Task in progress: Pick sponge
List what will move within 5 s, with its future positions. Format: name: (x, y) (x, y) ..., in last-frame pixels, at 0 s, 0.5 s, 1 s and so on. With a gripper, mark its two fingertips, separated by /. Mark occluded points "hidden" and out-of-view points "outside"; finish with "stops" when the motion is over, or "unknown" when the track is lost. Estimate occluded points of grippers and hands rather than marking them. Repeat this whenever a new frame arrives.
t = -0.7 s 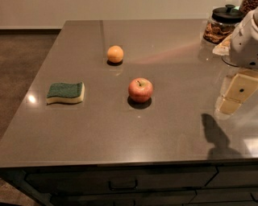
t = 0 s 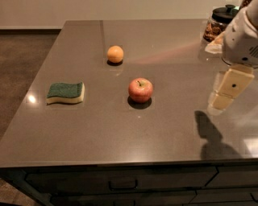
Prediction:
green and yellow sponge: (66, 93) (66, 93) (66, 93) (66, 93) (66, 93) (66, 93) (66, 93) (66, 93) (66, 93) (67, 87) (70, 70)
robot gripper: (213, 114)/(211, 100) (187, 106)/(186, 93) (161, 99)/(160, 85) (135, 95)/(136, 81) (111, 97)/(112, 83) (86, 99)/(89, 85) (73, 104)/(76, 87) (65, 109)/(69, 90) (64, 106)/(67, 90) (67, 97)/(69, 84) (69, 79)/(73, 67)

